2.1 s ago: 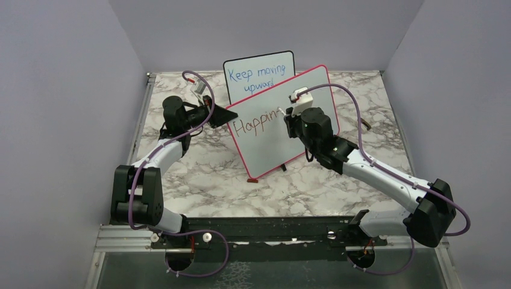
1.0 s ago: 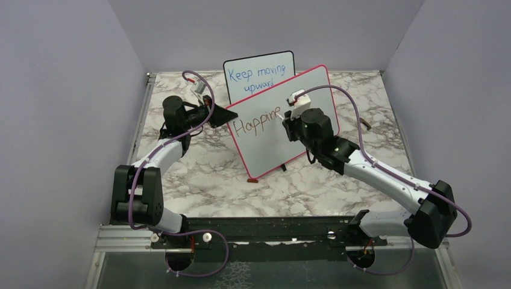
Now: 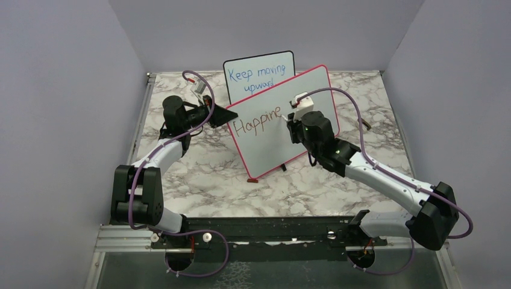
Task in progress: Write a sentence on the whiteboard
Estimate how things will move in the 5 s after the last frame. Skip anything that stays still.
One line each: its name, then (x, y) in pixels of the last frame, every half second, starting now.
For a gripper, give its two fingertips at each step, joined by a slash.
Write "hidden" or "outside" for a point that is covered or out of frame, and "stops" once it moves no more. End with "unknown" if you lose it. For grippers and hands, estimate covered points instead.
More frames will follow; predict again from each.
robot's right gripper: (289, 123)/(292, 122) (292, 119)/(295, 118) (293, 115)/(296, 114) (292, 115)/(295, 114) (290, 115)/(292, 114) (289, 116)/(292, 115) (290, 119)/(293, 118) (294, 120)/(297, 119) (293, 123)/(295, 122) (290, 122)/(293, 121) (297, 116)/(300, 115)

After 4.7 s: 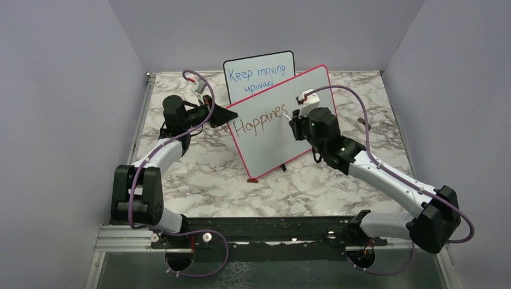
white marker pen: (292, 121) (295, 117) (298, 113) (298, 113) (297, 113) (297, 113) (298, 115) (300, 118) (299, 118) (302, 118) (309, 116)
robot's right gripper: (291, 121)/(293, 120) (298, 114)/(301, 114) (298, 113)/(300, 112) (295, 112)/(298, 111) (294, 112)/(297, 111) (295, 115)/(298, 114) (298, 116)/(301, 115) (299, 119)/(301, 118) (296, 120)/(298, 119) (301, 117)/(304, 117) (309, 114)/(312, 114)

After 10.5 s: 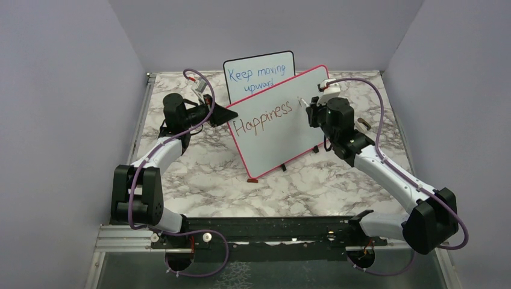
white marker pen: (309, 107) (310, 110) (311, 112) (311, 113) (311, 110) (311, 106) (313, 106) (315, 108) (316, 111) (317, 113) (303, 128)
robot's right gripper: (309, 108)/(311, 107) (309, 111)/(312, 111) (310, 113)/(312, 113) (310, 115)/(313, 114) (309, 111)/(312, 110) (309, 108)/(312, 108) (311, 105)/(314, 105) (313, 109)/(316, 108) (313, 112)/(316, 112) (316, 113)/(319, 112) (304, 125)/(306, 125)

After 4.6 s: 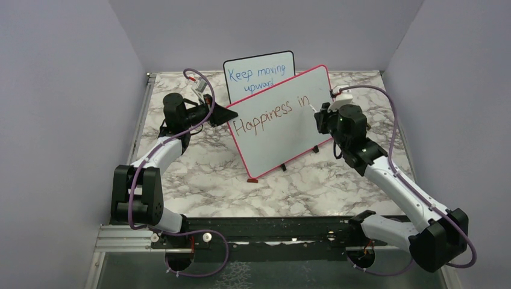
white marker pen: (318, 113) (299, 132) (282, 149) (273, 158) (272, 157) (269, 155) stops
robot's right gripper: (316, 114)/(319, 113) (299, 129)/(302, 128) (281, 150)/(284, 149) (271, 159)/(273, 157) (271, 159)/(274, 157) (269, 154)/(271, 153) (267, 154)/(270, 152) (265, 152)/(267, 151) (263, 154)/(266, 152) (263, 157)/(265, 155) (266, 158)/(268, 157)

